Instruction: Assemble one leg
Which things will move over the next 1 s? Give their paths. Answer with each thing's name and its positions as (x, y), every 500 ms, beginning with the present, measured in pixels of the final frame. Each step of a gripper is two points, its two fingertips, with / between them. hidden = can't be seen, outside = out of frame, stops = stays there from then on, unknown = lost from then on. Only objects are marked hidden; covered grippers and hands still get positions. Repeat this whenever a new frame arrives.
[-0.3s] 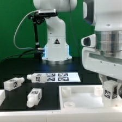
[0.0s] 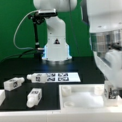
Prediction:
white table leg with markers: (111, 96) (109, 96) (108, 96)
gripper: (111, 89)/(115, 93) (111, 89)/(112, 94) (111, 89)/(110, 94)

